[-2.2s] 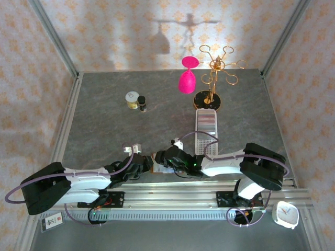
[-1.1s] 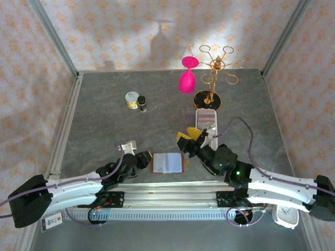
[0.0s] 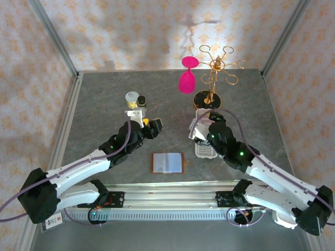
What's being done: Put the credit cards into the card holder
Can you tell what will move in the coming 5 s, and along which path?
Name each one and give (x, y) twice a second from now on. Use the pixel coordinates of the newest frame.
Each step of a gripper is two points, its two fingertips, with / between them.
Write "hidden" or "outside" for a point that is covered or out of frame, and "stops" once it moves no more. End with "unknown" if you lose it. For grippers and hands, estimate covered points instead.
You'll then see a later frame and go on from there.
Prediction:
robot's left gripper: (147, 119)/(159, 119) (141, 116)/(153, 114) (143, 110)/(151, 105) (145, 119)/(153, 113) (146, 119)/(154, 114) (148, 120)/(157, 115) (150, 121)/(158, 116) stops
robot's right gripper: (199, 130)/(208, 114) (204, 138)/(206, 120) (204, 138)/(205, 120) (204, 139)/(204, 121) (205, 138)/(205, 121) (204, 137)/(205, 120) (205, 134)/(205, 120) (205, 132)/(206, 124) (205, 132)/(206, 126) (206, 129)/(206, 128) (205, 133)/(205, 133)

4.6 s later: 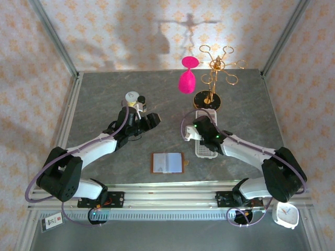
silver credit card: hidden hidden hidden (188, 121) (185, 121) (182, 120) (175, 114) (171, 113) (172, 113) (173, 128) (174, 143)
robot's left gripper: (150, 123)/(159, 118) (150, 123)/(159, 118) (148, 118)/(157, 113) (156, 113)/(161, 111) (168, 121)/(166, 123) (173, 126)/(172, 126) (171, 123)/(171, 123) (166, 120)/(166, 120) (167, 121)/(167, 121) (166, 123)/(166, 123) (156, 134)/(163, 131)
robot's right gripper: (206, 129)/(206, 128) (205, 134)/(205, 134) (199, 130)/(199, 130) (193, 121)/(193, 121) (192, 119)/(192, 119) (188, 119)/(188, 119) (188, 118)/(189, 117) (186, 117)/(185, 117) (179, 111)/(180, 112) (176, 111)/(176, 111) (182, 128)/(182, 128)

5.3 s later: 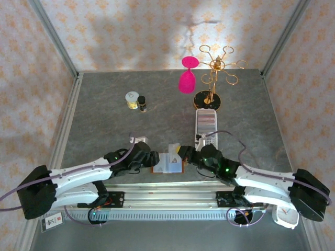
silver credit card: (174, 153) (172, 161) (170, 160) (169, 159) (169, 159) (169, 159) (168, 160) (167, 161) (166, 163) stops
robot's left gripper: (147, 157)/(157, 156) (150, 163)/(158, 163) (149, 164)/(158, 164) stops
robot's right gripper: (177, 148)/(178, 148) (176, 156)/(176, 156) (172, 155)/(172, 155) (171, 154)/(171, 154) (171, 154)/(171, 154) (172, 154)/(172, 154) (171, 155)/(171, 155) (170, 158)/(170, 158) stops

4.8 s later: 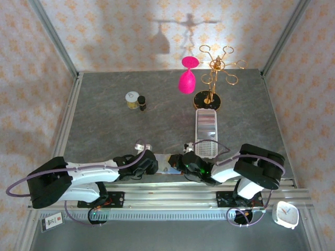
robot's right gripper: (169, 159)/(169, 159) (168, 159)/(169, 159) (167, 158)/(167, 158) (166, 157)/(169, 158) (167, 159)/(168, 159) (165, 158)/(165, 158) (174, 157)/(177, 158) (175, 160)/(179, 161) (169, 159)/(174, 161) (165, 158)/(170, 160) (163, 158)/(167, 160)

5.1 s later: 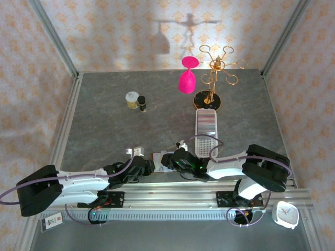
robot's left gripper: (149, 164)/(154, 164) (149, 164)/(153, 163) (149, 164)/(153, 163) (150, 164)/(155, 163) (150, 164)/(155, 163) (149, 163)/(155, 162) (144, 158)/(150, 155) (145, 157)/(152, 155) (148, 157)/(155, 156) stops
robot's right gripper: (163, 159)/(167, 160) (159, 159)/(163, 160) (154, 155)/(159, 157) (154, 149)/(159, 151) (164, 146)/(170, 148) (167, 153)/(173, 154) (171, 134)/(180, 129) (199, 131)/(207, 115) (205, 136)/(207, 119) (205, 135)/(206, 125) (206, 131)/(206, 128)

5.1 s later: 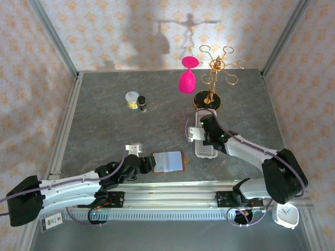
silver credit card: hidden hidden hidden hidden (187, 139) (176, 152) (170, 156) (171, 158) (171, 158) stops
robot's right gripper: (206, 131)/(206, 129) (207, 130)/(207, 129) (198, 137)/(198, 137) (197, 127)/(197, 127) (187, 146)/(187, 146) (173, 153)/(173, 153) (173, 156)/(173, 156) stops

